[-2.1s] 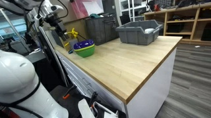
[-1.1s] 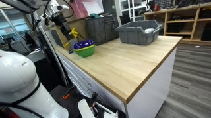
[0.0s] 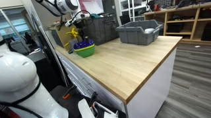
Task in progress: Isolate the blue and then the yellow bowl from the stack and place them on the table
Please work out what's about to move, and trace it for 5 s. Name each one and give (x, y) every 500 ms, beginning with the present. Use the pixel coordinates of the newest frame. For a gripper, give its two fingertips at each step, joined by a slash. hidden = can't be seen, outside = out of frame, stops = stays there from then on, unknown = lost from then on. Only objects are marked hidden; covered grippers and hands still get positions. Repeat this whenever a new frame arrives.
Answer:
blue bowl: (84, 47) (84, 47) (84, 47) (84, 47) (84, 45) (84, 42) (84, 38) (86, 31) (96, 28) (99, 32) (102, 37)
gripper: (87, 41)/(84, 41) (91, 42)/(88, 41) (94, 44)/(91, 44) (94, 46)/(93, 46) (92, 45)/(91, 45) (90, 41)/(89, 41) (88, 33)/(88, 33) (88, 25)/(88, 25) (96, 22)/(95, 22) (98, 28)/(98, 28) (98, 35)/(98, 35)

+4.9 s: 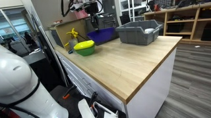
blue bowl: (101, 35) (104, 44) (109, 48) (114, 51) (115, 52) stops
gripper: (98, 33)/(98, 32) (101, 42)/(101, 42) (107, 47)/(107, 46) (112, 51)/(112, 51) (112, 53)/(112, 52) (102, 48)/(101, 45) (89, 39)/(87, 37) (93, 40)/(91, 39) (93, 45)/(90, 43) (94, 46)/(92, 45) (91, 44)/(91, 44)

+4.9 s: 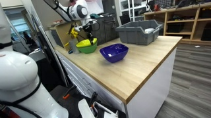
yellow bowl: (87, 45) (86, 41) (85, 37) (84, 33) (84, 29) (89, 27) (97, 27) (105, 30) (107, 35) (108, 39) (108, 42)
gripper: (93, 45)/(92, 44) (90, 43)/(90, 43) (89, 38)/(88, 38) (86, 30)/(85, 29) (85, 25)/(85, 25) (89, 24)/(88, 24) (96, 24)/(95, 24) (101, 28)/(101, 28) (103, 35)/(103, 34) (105, 39)/(105, 39) (104, 43)/(104, 43)

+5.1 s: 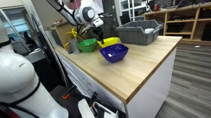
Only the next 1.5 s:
gripper: (103, 44)/(103, 43) (104, 44)/(104, 42) (98, 42)/(97, 39) (85, 32)/(84, 32)

